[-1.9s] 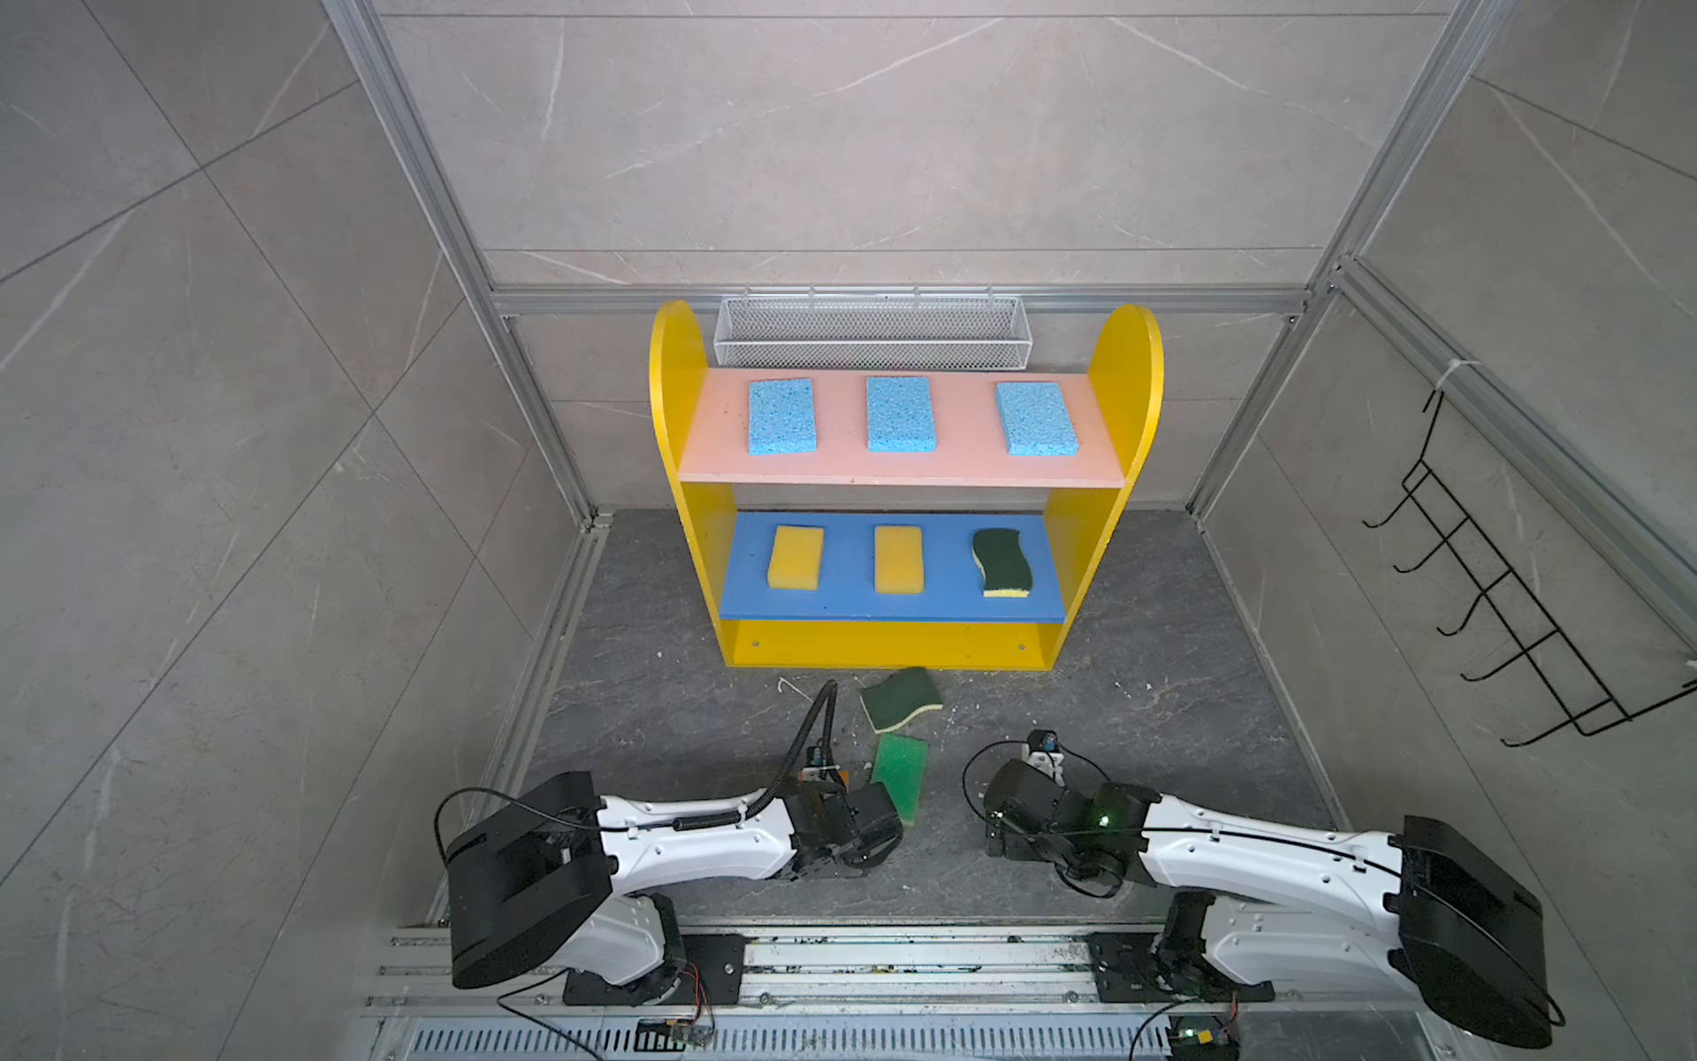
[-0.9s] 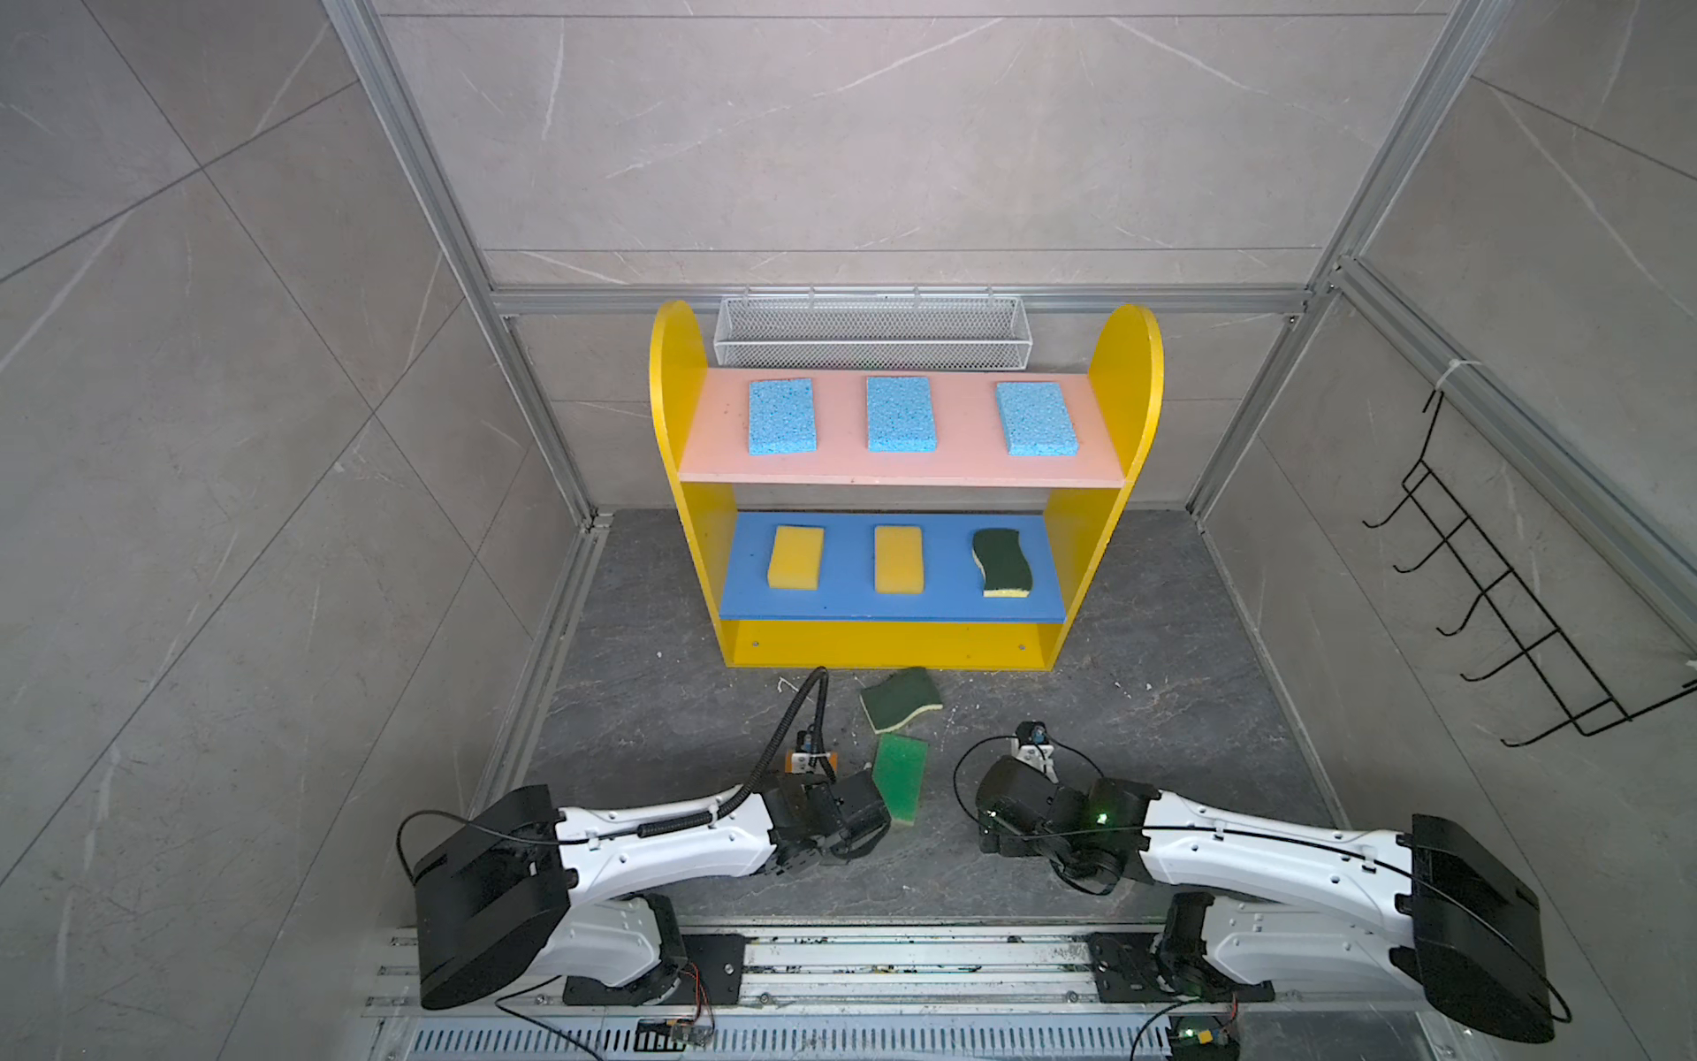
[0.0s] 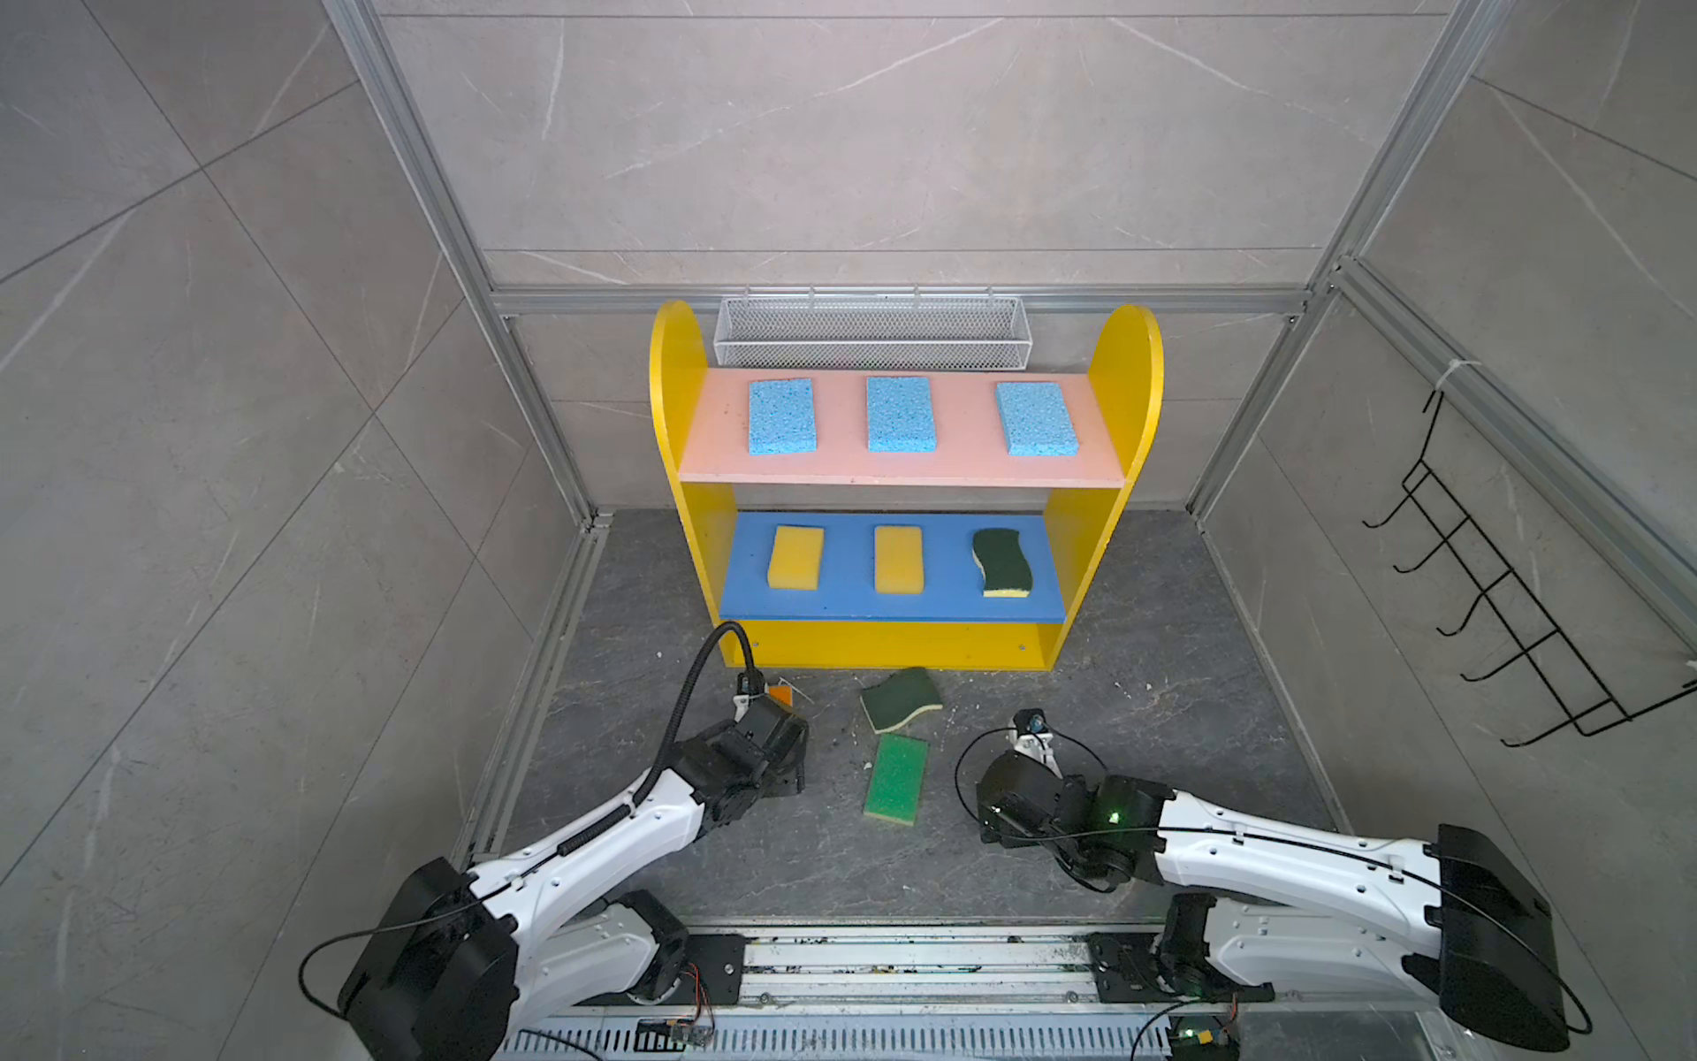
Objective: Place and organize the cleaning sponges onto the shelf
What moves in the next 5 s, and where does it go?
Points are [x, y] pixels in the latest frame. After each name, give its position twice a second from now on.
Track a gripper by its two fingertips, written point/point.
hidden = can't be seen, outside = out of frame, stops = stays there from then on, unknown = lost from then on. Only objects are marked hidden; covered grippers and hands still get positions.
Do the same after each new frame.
orange sponge: [774, 716] hidden hidden hidden hidden hidden hidden hidden hidden hidden [793, 629]
robot's left gripper: [746, 761]/[793, 758] [765, 738]/[810, 739] [762, 712]/[806, 712] [764, 695]/[807, 696] [765, 681]/[808, 681] [765, 669]/[808, 668] [770, 654]/[812, 653] [774, 641]/[817, 639] [772, 639]/[818, 636] [760, 647]/[809, 643] [740, 675]/[794, 674]

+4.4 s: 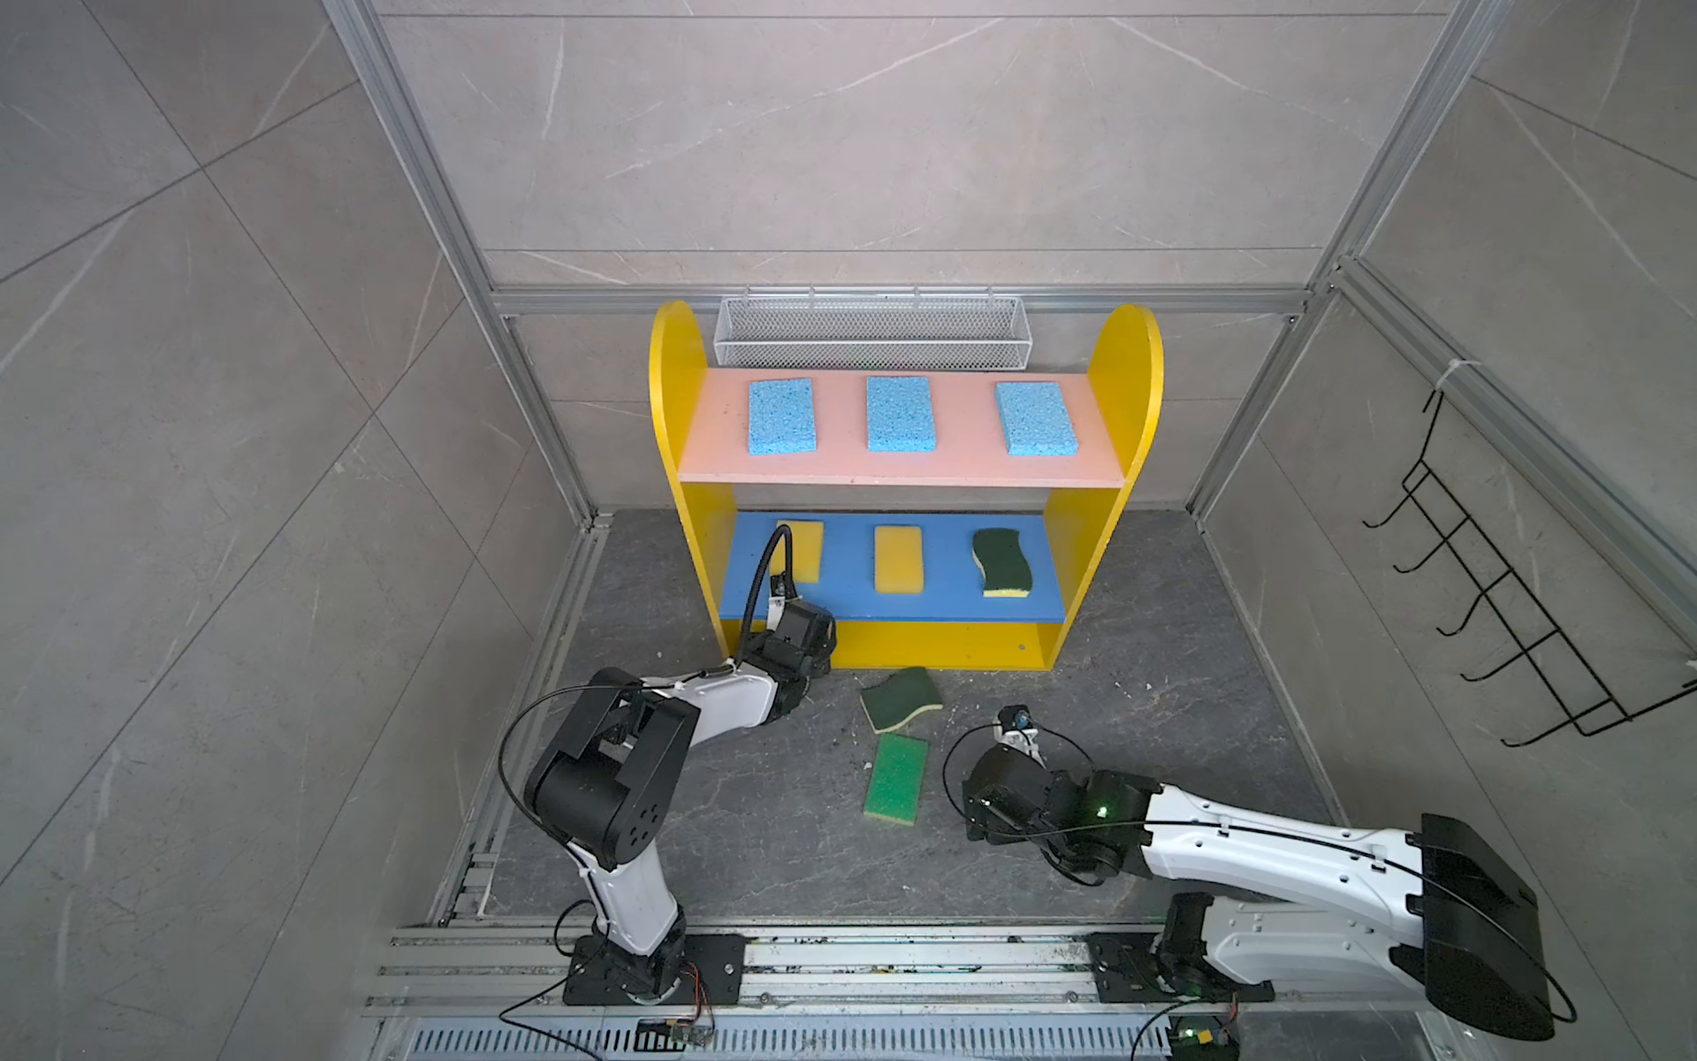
robot's left gripper: [763, 643]/[811, 639] [743, 677]/[796, 676] [707, 702]/[756, 696] [688, 741]/[735, 734] [687, 746]/[734, 735] stops
robot's right gripper: [965, 798]/[1028, 790] [963, 800]/[1024, 791] [938, 792]/[986, 782] [892, 803]/[918, 795] [810, 777]/[812, 776] [767, 752]/[769, 752] [773, 717]/[775, 718] [787, 704]/[788, 705] [787, 700]/[788, 701] [789, 684]/[790, 685] [788, 672]/[790, 673]

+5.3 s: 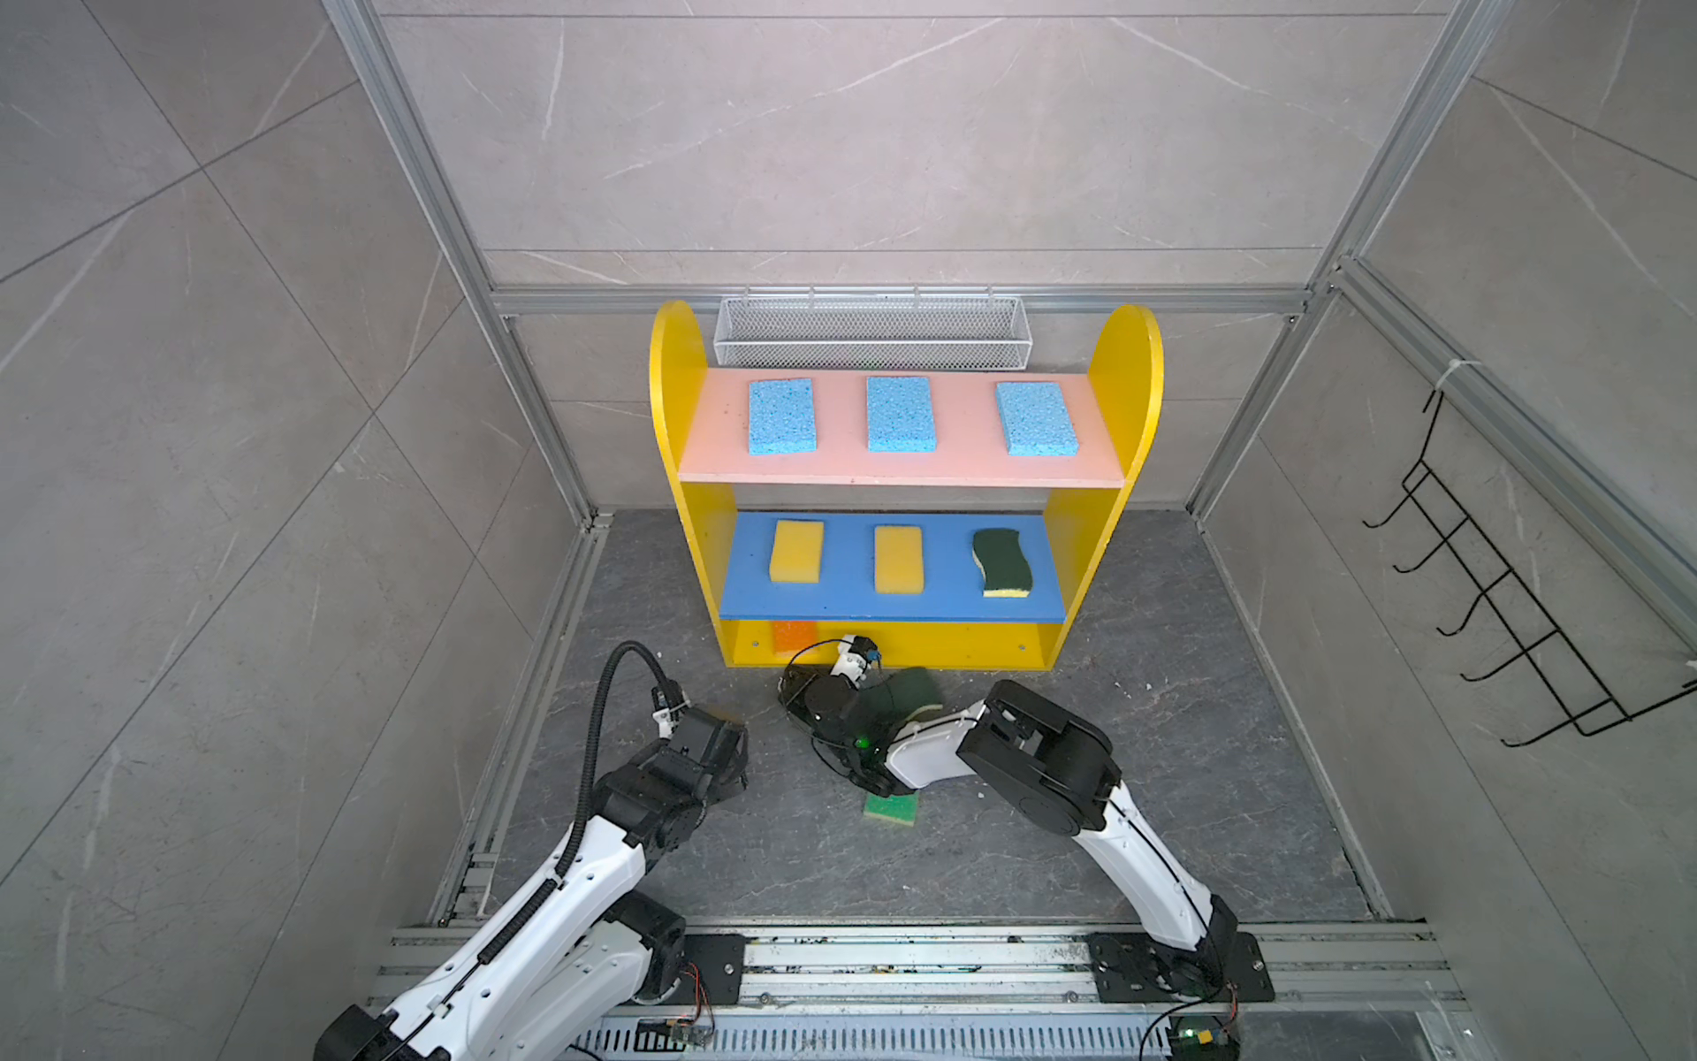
robot's right gripper: [788, 668]/[789, 669] [784, 660]/[785, 661] [781, 658]/[781, 659] [778, 654]/[779, 655] [777, 654]/[778, 655] [773, 652]/[774, 653] [769, 651]/[770, 652] [769, 654]/[770, 655] [794, 681]/[795, 682] [809, 699]/[811, 700] [823, 682]/[839, 684]

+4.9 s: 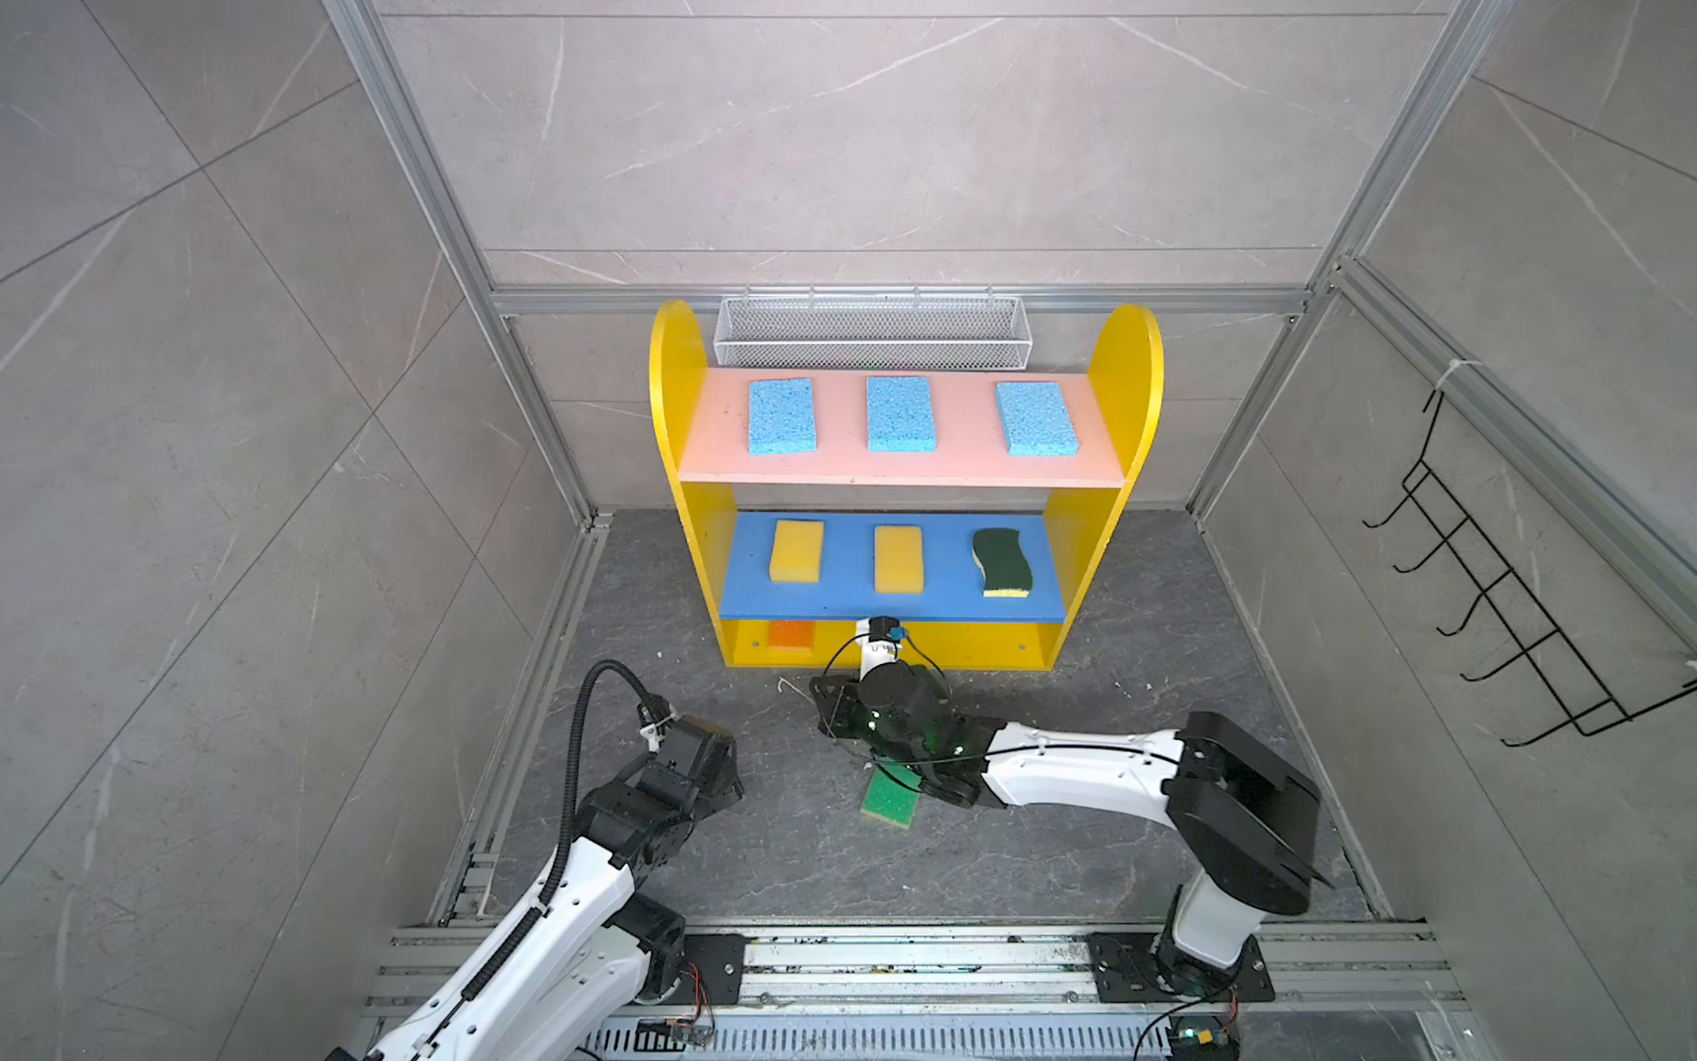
bright green sponge: [896, 782] [896, 782] [896, 782] [896, 782] [896, 782] [897, 782] [899, 779] [887, 762] [874, 746] [859, 724] hidden
robot's left gripper: [679, 788]/[725, 767] [697, 781]/[745, 765] [743, 763]/[799, 758] [815, 766]/[873, 774] [846, 799]/[906, 813] [856, 799]/[915, 813] [860, 805]/[919, 819] [867, 807]/[915, 818] [852, 797]/[898, 807] [818, 758]/[865, 763] [813, 719]/[857, 726]
robot's right gripper: [810, 683]/[819, 684] [912, 697]/[942, 703] [972, 721]/[1030, 738] [1022, 729]/[1081, 757] [1022, 750]/[1078, 779] [1022, 756]/[1079, 785] [1022, 761]/[1079, 790] [1023, 766]/[1080, 795] [1022, 769]/[1079, 797] [1015, 766]/[1068, 793] [1013, 765]/[1065, 792]

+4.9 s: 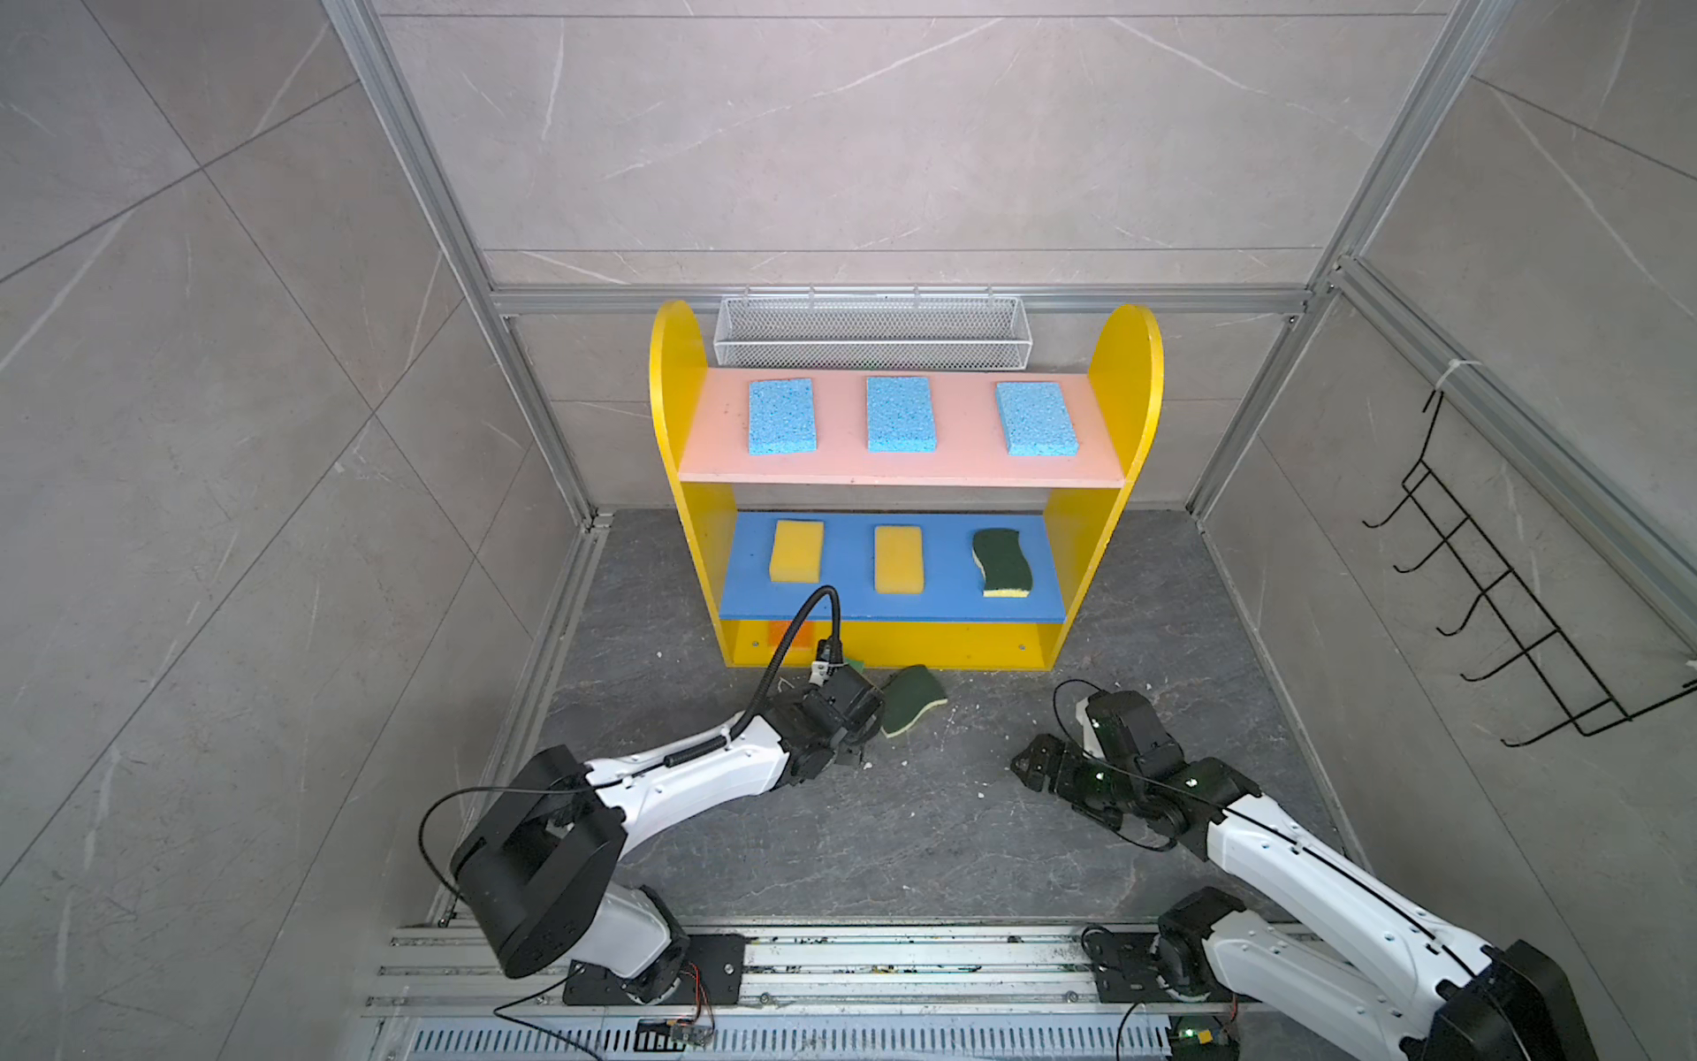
dark green wavy sponge: [907, 700] [907, 700] [920, 700] [933, 700] [947, 700] stops
robot's left gripper: [808, 724]/[852, 729] [816, 717]/[857, 724] [823, 732]/[862, 741] [868, 730]/[907, 741] [861, 708]/[900, 715] [866, 673]/[906, 676] [864, 667]/[903, 666] [873, 650]/[913, 647] [869, 646]/[912, 642] [861, 645]/[910, 641] [851, 678]/[903, 679]

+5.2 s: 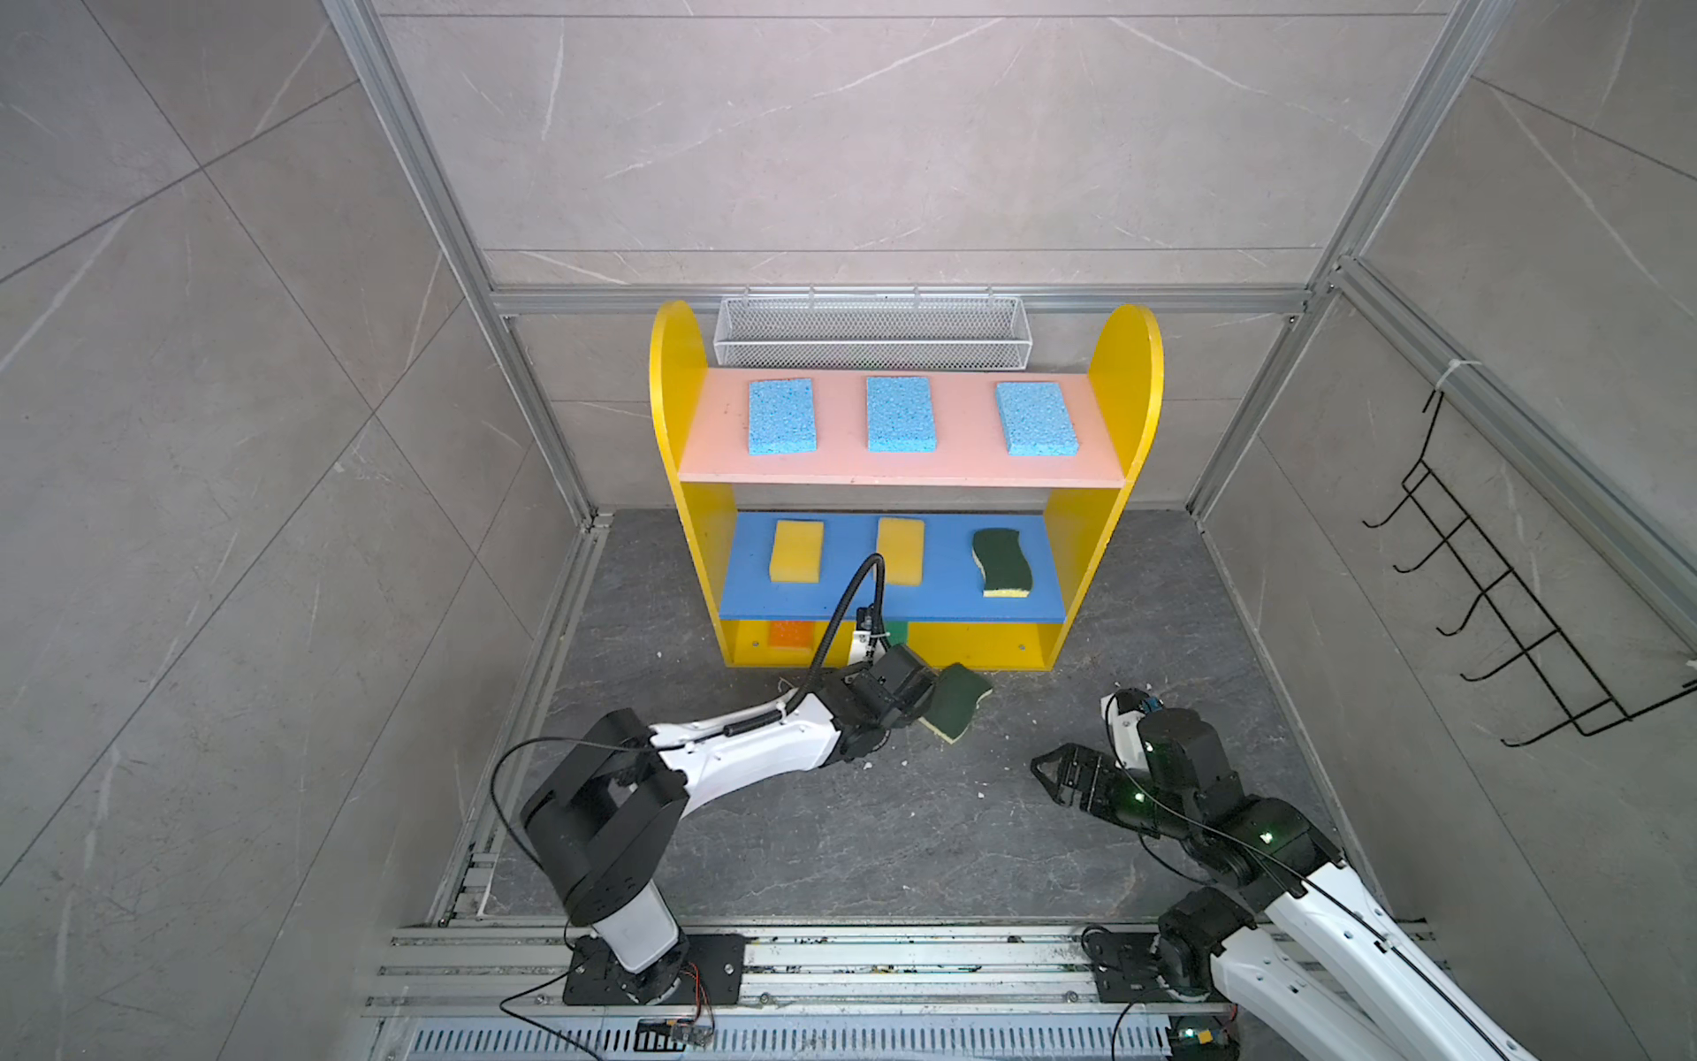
robot's left gripper: [839, 681]/[893, 683] [781, 704]/[839, 703] [735, 747]/[796, 742] [722, 752]/[782, 744] [721, 754]/[772, 746] [716, 752]/[765, 745] [723, 747]/[770, 740] [726, 739]/[771, 730] [725, 737]/[769, 727] [724, 740]/[767, 730] [718, 750]/[761, 739]
robot's right gripper: [1032, 766]/[1080, 783] [1006, 762]/[1042, 783] [934, 767]/[971, 786] [868, 765]/[896, 782] [850, 743]/[855, 748] [868, 730]/[869, 731] [889, 702]/[889, 703] [888, 693]/[889, 694] [932, 693]/[933, 694] [900, 682]/[901, 684] [887, 682]/[888, 683]

